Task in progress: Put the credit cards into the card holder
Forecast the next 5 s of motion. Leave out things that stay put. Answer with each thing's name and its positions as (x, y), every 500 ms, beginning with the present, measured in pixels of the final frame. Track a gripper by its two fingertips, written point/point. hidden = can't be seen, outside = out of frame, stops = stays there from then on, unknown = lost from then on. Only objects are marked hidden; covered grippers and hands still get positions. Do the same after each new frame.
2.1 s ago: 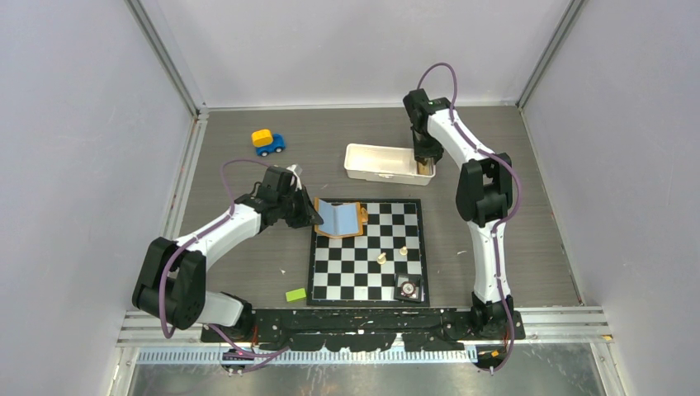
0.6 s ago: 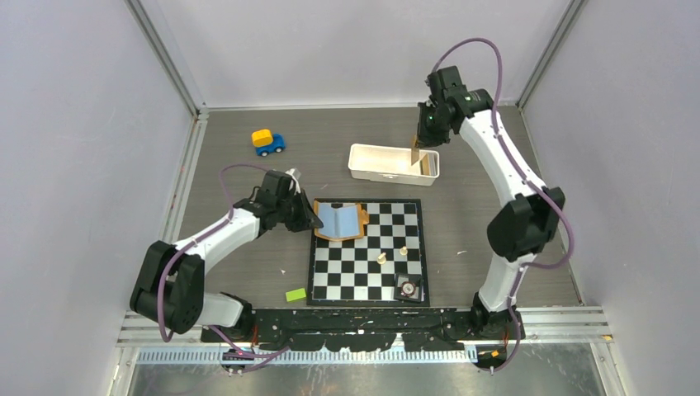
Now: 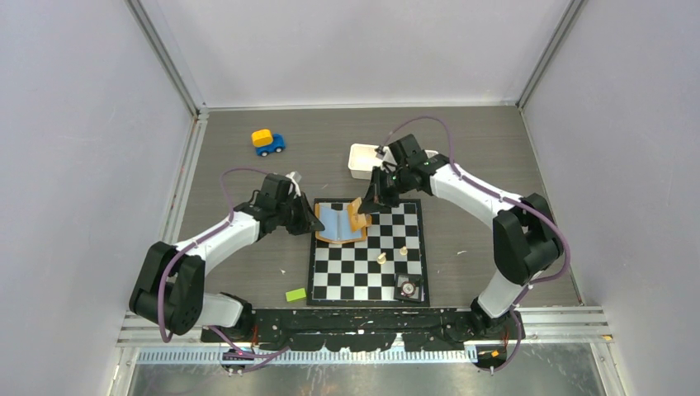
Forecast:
orange credit card: (358, 214) (353, 227) (348, 229) stops
robot's left gripper: (321, 228)/(323, 227) (321, 228)/(322, 227) (319, 230)/(320, 230) (317, 232)/(318, 231) (316, 233)/(317, 233) (316, 234)/(317, 233) (313, 234)/(318, 232) (305, 237)/(314, 234) (308, 236)/(312, 235) stops
robot's right gripper: (361, 211)/(361, 211) (356, 225)/(356, 225) (353, 225)/(353, 225) stops

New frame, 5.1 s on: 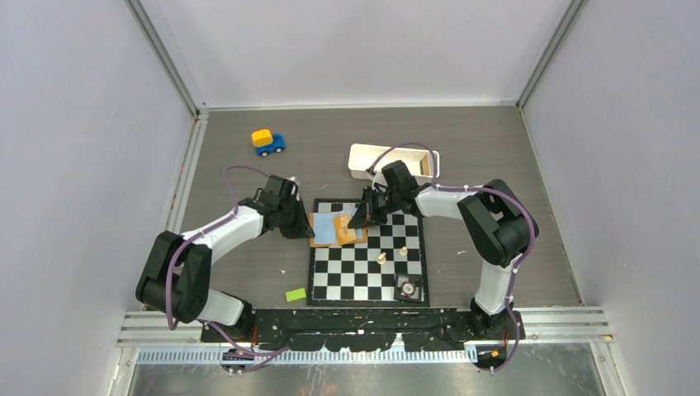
robot's right gripper: (351, 226)/(351, 226) (352, 227)/(352, 227) (353, 227)/(353, 227) (352, 226)/(352, 226) (348, 221)/(348, 221) (348, 223)/(348, 223) (349, 225)/(349, 225) (346, 226)/(346, 226) (340, 226)/(340, 226) stops

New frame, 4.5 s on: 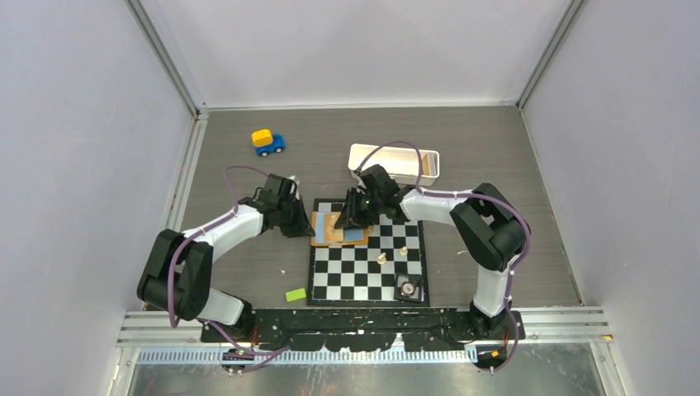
robot's left gripper: (313, 233)/(313, 233) (313, 233)/(314, 232) (314, 233)/(315, 232) (314, 233)/(315, 232) (313, 233)/(314, 232) (308, 233)/(316, 230) (294, 231)/(317, 226) (280, 199)/(310, 198) (276, 196)/(307, 199) stops
robot's right gripper: (337, 227)/(342, 228) (336, 228)/(346, 230) (330, 231)/(340, 232) (328, 233)/(338, 231) (336, 229)/(352, 224) (394, 179)/(419, 177) (428, 158)/(452, 161) (422, 158)/(445, 161) (429, 165)/(450, 167) (435, 165)/(455, 167) (439, 165)/(458, 166)

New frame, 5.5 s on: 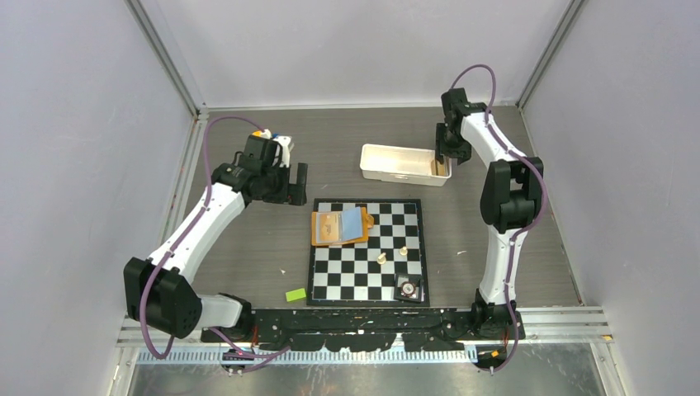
gold card with black stripe: (437, 167) (436, 167) (434, 167) (438, 167) (442, 167) (442, 167) (442, 166) (446, 167) (452, 167) stops
white rectangular tray: (406, 164) (406, 164) (406, 164) (408, 165) (411, 165) (411, 165) (411, 165) (414, 165) (420, 165) (426, 165) (427, 165)
silver credit card: (445, 166) (445, 166) (444, 166) (447, 167) (449, 167) (450, 167) (450, 167) (453, 168) (459, 168) stops
robot's right gripper: (444, 162)/(459, 163) (447, 162)/(455, 162) (435, 162)/(458, 163) (434, 168)/(456, 169) (441, 168)/(463, 168) (446, 165)/(466, 164) (439, 165)/(463, 166) (441, 169)/(464, 170) (449, 169)/(470, 169) (459, 166)/(474, 166) (455, 161)/(470, 161)

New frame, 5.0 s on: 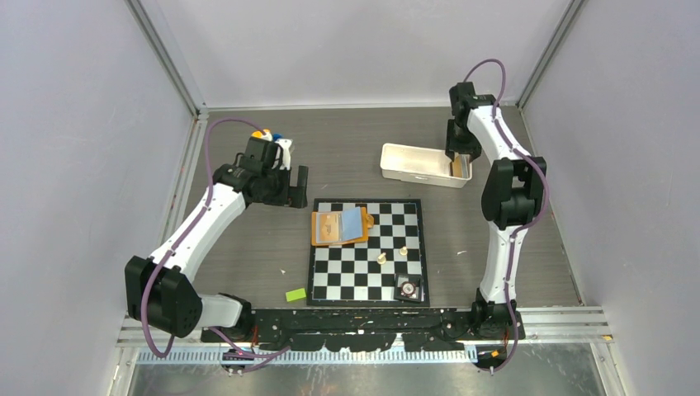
robot's right gripper: (455, 160)/(470, 161) (458, 161)/(472, 163) (457, 166)/(473, 167) (456, 162)/(468, 163) (455, 162)/(467, 163) (452, 165)/(464, 166) (444, 166)/(455, 166) (440, 170)/(456, 170) (438, 171)/(455, 172) (439, 168)/(454, 169) (442, 167)/(454, 167)

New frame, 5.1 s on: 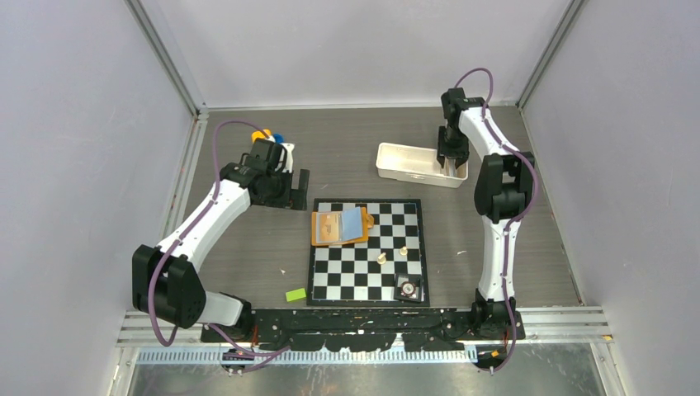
gold card with black stripe: (459, 168) (459, 168) (459, 168) (459, 168) (459, 168) (459, 168) (458, 167) (458, 165) (460, 153) (463, 141) (442, 138)
robot's right gripper: (443, 167)/(455, 167) (446, 163)/(456, 164) (445, 162)/(460, 163) (441, 168)/(458, 170) (440, 166)/(454, 168) (443, 164)/(453, 165) (446, 162)/(452, 163) (449, 162)/(452, 162) (455, 163)/(455, 163) (466, 150)/(466, 150) (458, 137)/(458, 137)

